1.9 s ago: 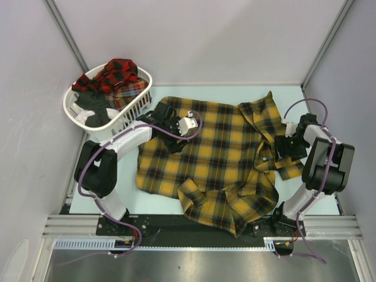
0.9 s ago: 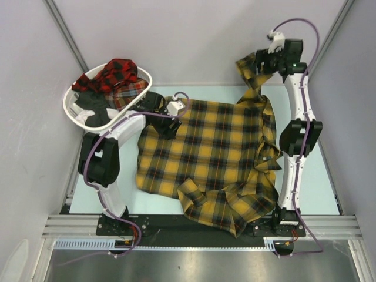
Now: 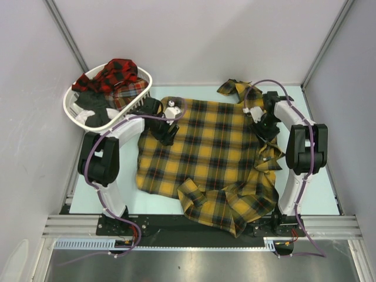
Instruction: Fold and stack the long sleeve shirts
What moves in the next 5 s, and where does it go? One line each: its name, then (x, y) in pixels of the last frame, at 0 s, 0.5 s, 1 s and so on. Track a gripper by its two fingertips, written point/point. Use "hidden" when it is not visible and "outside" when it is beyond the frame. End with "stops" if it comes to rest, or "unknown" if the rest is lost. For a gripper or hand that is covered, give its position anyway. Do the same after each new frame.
yellow plaid long sleeve shirt: (213, 157) (216, 157) (218, 157) (218, 156) (219, 156) (219, 156) (219, 156) (219, 156) (219, 156) (219, 154) (219, 152)
robot's left gripper: (164, 135)/(173, 144) (161, 137)/(171, 146) (163, 134)/(170, 143) (153, 152)/(158, 159) (162, 105)/(172, 119) (169, 70)/(181, 83) (167, 93)/(174, 105) (167, 109)/(172, 123) (180, 176)/(177, 194) (201, 196)/(194, 213) (202, 188)/(202, 188)
robot's right gripper: (263, 146)/(268, 142) (305, 140)/(310, 137) (282, 152)/(288, 149) (286, 158)/(292, 156) (286, 116)/(294, 114) (277, 115)/(282, 114) (279, 106)/(289, 106) (269, 124)/(277, 120) (259, 197)/(260, 184) (257, 196)/(260, 179) (255, 193)/(260, 175)

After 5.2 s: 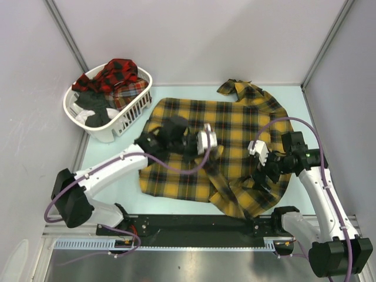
yellow plaid long sleeve shirt: (219, 151) (219, 148) (219, 147) (219, 150) (220, 153) (220, 153) (220, 153) (223, 145) (225, 136) (225, 132) (225, 131)
robot's left gripper: (208, 155)/(208, 155) (208, 115)/(208, 115) (210, 109)/(210, 109) (207, 130)/(207, 130) (184, 190)/(178, 209) (154, 191)/(150, 206) (151, 192)/(151, 192) (152, 163)/(152, 163) (158, 139)/(158, 139) (160, 128)/(160, 128) (161, 126)/(161, 126)
robot's right gripper: (253, 187)/(259, 169) (244, 165)/(254, 152) (240, 164)/(248, 156) (248, 162)/(248, 162) (257, 182)/(257, 182) (259, 186)/(259, 186) (262, 181)/(262, 181) (267, 169)/(267, 169) (273, 133)/(273, 133) (271, 116)/(271, 116) (267, 110)/(267, 110)

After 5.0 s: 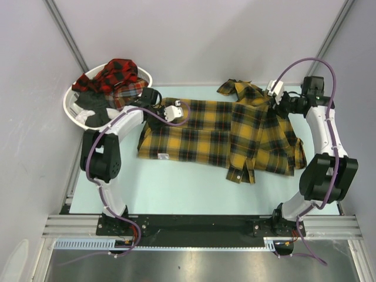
robot's left gripper: (161, 126)/(161, 126) (161, 125)/(161, 125) (161, 128)/(161, 128) (156, 146)/(156, 146) (155, 156)/(155, 156) (160, 141)/(160, 141) (161, 139)/(161, 139) (161, 140)/(161, 140) (157, 140)/(157, 140) (156, 139)/(158, 143) (157, 144)/(157, 144)
robot's right gripper: (266, 109)/(266, 109) (262, 106)/(262, 106) (264, 109)/(264, 109) (273, 133)/(273, 133) (269, 140)/(269, 140) (270, 137)/(270, 137) (270, 137)/(270, 137) (267, 142)/(268, 140) (278, 125)/(281, 120) (270, 133)/(273, 130) (263, 121)/(263, 121)

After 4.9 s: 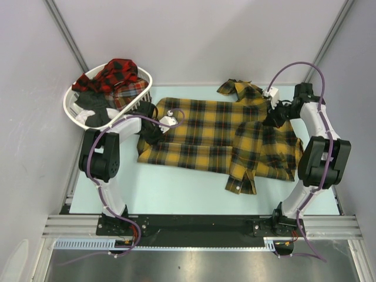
robot's left gripper: (157, 144)/(157, 144) (157, 144)/(157, 144) (156, 145)/(156, 145) (154, 134)/(159, 142) (173, 159)/(178, 165) (164, 155)/(170, 163) (157, 153)/(166, 165) (148, 151)/(158, 162) (136, 144)/(149, 152) (133, 142)/(146, 146) (138, 142)/(150, 145)
robot's right gripper: (263, 123)/(263, 123) (256, 119)/(256, 119) (255, 118)/(256, 117) (289, 126)/(298, 118) (272, 168)/(276, 166) (266, 159)/(272, 151) (240, 193)/(239, 183) (235, 183)/(235, 183) (214, 148)/(214, 148) (185, 137)/(185, 137) (168, 127)/(168, 127)

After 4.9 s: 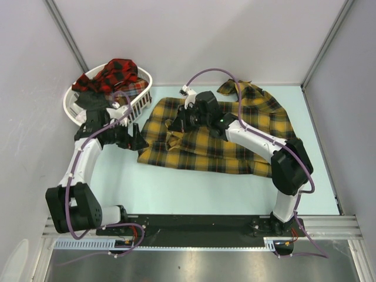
yellow plaid long sleeve shirt: (224, 133) (224, 133) (224, 133) (224, 133) (224, 133) (224, 133) (224, 134) (224, 142) stops
robot's left gripper: (136, 141)/(148, 145) (142, 144)/(155, 146) (143, 139)/(155, 147) (160, 158)/(165, 168) (145, 151)/(149, 163) (147, 156)/(148, 170) (146, 162)/(146, 162) (142, 169)/(141, 177) (156, 157)/(158, 171) (159, 156)/(162, 170) (158, 161)/(162, 174)
robot's right gripper: (169, 129)/(169, 129) (168, 135)/(168, 135) (201, 128)/(209, 125) (269, 175)/(273, 173) (283, 172)/(287, 170) (272, 186)/(275, 180) (281, 174)/(281, 174) (287, 190)/(290, 181) (292, 169)/(297, 166) (277, 168)/(283, 165) (278, 170)/(280, 169)

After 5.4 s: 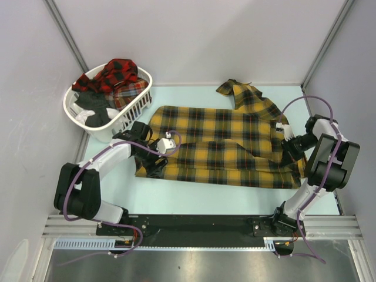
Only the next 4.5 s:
yellow plaid long sleeve shirt: (224, 143) (224, 143) (224, 143) (224, 143) (224, 143) (224, 145) (225, 148) stops
robot's left gripper: (157, 162)/(162, 174) (153, 161)/(158, 174) (147, 163)/(152, 176) (144, 165)/(148, 180) (144, 170)/(147, 184) (146, 177)/(146, 180) (143, 191)/(143, 192) (162, 134)/(165, 151) (171, 103)/(178, 113) (171, 107)/(175, 117)
robot's right gripper: (281, 165)/(281, 165) (280, 164)/(280, 164) (294, 158)/(301, 155) (292, 176)/(299, 175) (289, 180)/(297, 180) (297, 183)/(297, 183) (302, 190)/(302, 190) (295, 138)/(307, 133) (276, 112)/(285, 113) (271, 104)/(281, 104)

